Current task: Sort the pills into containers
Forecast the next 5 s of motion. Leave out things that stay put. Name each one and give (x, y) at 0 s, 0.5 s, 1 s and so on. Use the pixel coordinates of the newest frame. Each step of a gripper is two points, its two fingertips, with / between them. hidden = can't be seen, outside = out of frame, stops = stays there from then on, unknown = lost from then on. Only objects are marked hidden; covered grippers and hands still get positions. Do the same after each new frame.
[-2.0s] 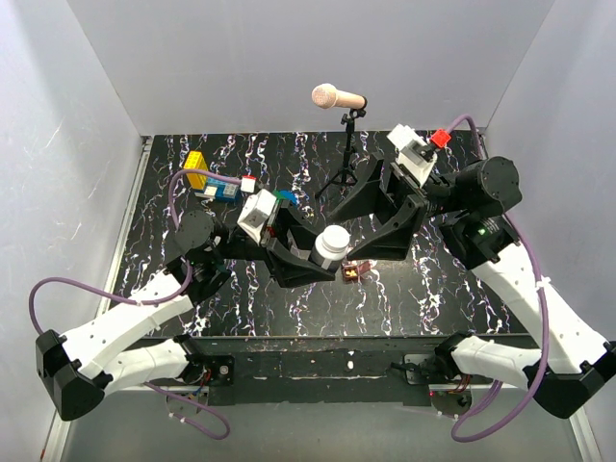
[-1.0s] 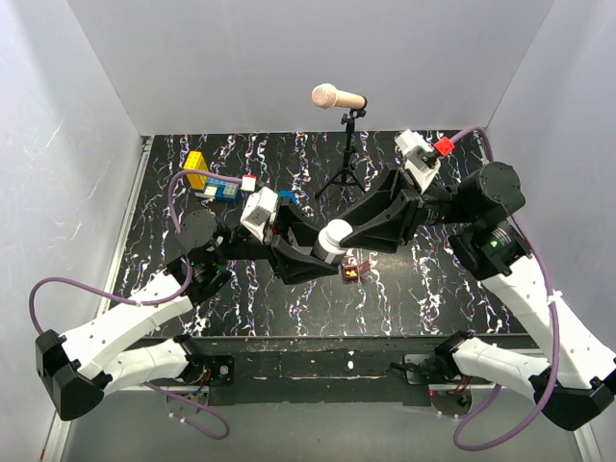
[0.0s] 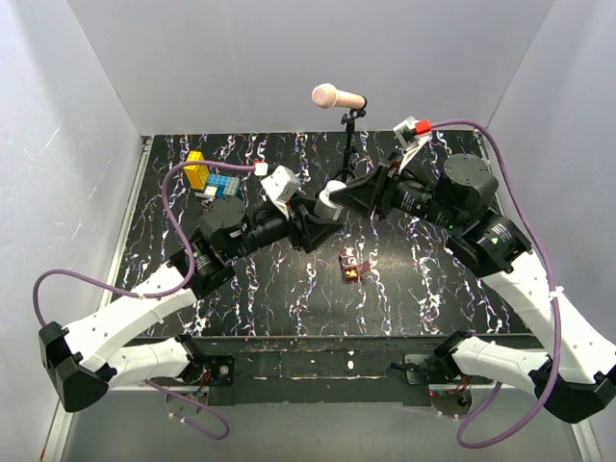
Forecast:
white-capped pill bottle: (329, 203) (330, 201) (319, 207) (322, 236) (330, 254) (334, 251) (334, 240) (331, 214) (327, 188) (317, 194) (324, 235)
robot's left gripper: (329, 204)/(341, 219) (327, 203)/(341, 216) (318, 208)/(331, 223) (328, 240)/(333, 259) (342, 255)/(338, 278) (346, 253)/(342, 276) (346, 242)/(345, 264) (334, 216)/(343, 233) (325, 192)/(341, 205) (316, 195)/(331, 210) (329, 236)/(334, 258)
robot's right gripper: (331, 194)/(339, 187) (331, 191)/(341, 186) (332, 207)/(349, 191) (348, 239)/(350, 202) (343, 259)/(328, 220) (339, 252)/(329, 229) (338, 239)/(335, 222) (333, 209)/(338, 198) (338, 191)/(343, 188) (340, 214)/(356, 195) (339, 240)/(338, 206)

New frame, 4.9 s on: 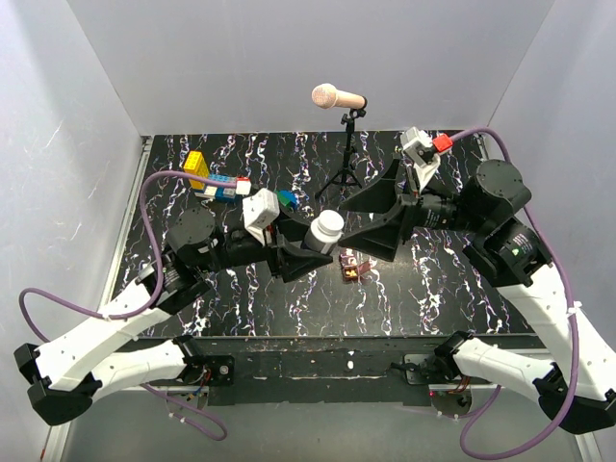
white-capped pill bottle: (322, 234) (335, 242) (336, 244) (336, 227) (338, 207) (334, 200) (329, 219) (327, 224) stops
robot's left gripper: (327, 234)/(333, 255) (342, 242)/(344, 264) (345, 243)/(345, 266) (341, 227)/(348, 246) (337, 209)/(350, 224) (332, 203)/(346, 218) (327, 220)/(339, 237) (332, 231)/(340, 250) (331, 228)/(341, 245) (326, 226)/(337, 243) (325, 225)/(337, 242)
robot's right gripper: (338, 237)/(339, 205) (339, 244)/(332, 218) (339, 238)/(334, 221) (337, 216)/(340, 202) (337, 193)/(346, 186) (336, 189)/(347, 186) (333, 216)/(347, 197) (328, 229)/(339, 208) (319, 226)/(332, 216) (317, 229)/(328, 223) (317, 230)/(328, 223)

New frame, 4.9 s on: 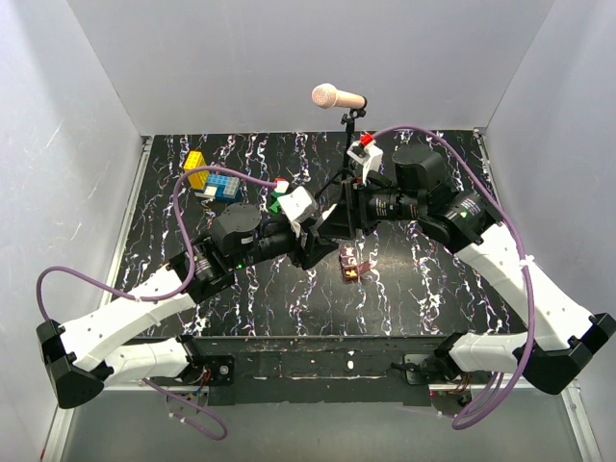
white-capped pill bottle: (325, 223) (328, 221) (333, 224) (341, 229) hidden hidden hidden hidden (307, 229) stops
robot's left gripper: (326, 225)/(337, 242) (318, 218)/(335, 238) (308, 212)/(335, 242) (298, 213)/(325, 244) (291, 214)/(318, 244) (286, 217)/(314, 247) (286, 219)/(313, 249) (286, 221)/(313, 249) (281, 218)/(310, 242) (277, 224)/(310, 239) (292, 229)/(326, 237)
robot's right gripper: (317, 230)/(328, 223) (319, 225)/(332, 220) (327, 222)/(342, 217) (334, 227)/(352, 223) (321, 229)/(338, 225) (300, 222)/(317, 219) (299, 224)/(316, 222) (295, 228)/(320, 224) (291, 225)/(320, 221) (306, 229)/(336, 225) (357, 222)/(384, 228)

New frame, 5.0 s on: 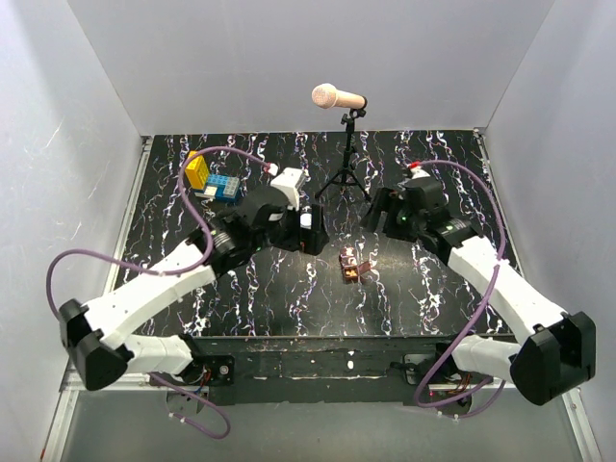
robot's left gripper: (294, 230)/(328, 238) (326, 251)/(355, 255) (332, 260)/(351, 262) (337, 258)/(352, 259) (343, 258)/(352, 258) (346, 257)/(352, 257) (346, 257)/(352, 256) (346, 256)/(351, 255) (341, 258)/(352, 258) (335, 237)/(363, 238) (302, 208)/(331, 204)
robot's right gripper: (361, 222)/(387, 229) (384, 248)/(401, 259) (377, 264)/(388, 273) (369, 265)/(377, 273) (362, 267)/(370, 274) (355, 265)/(363, 272) (350, 265)/(355, 270) (351, 266)/(355, 269) (351, 252)/(365, 261) (356, 236)/(376, 245) (360, 237)/(381, 246)

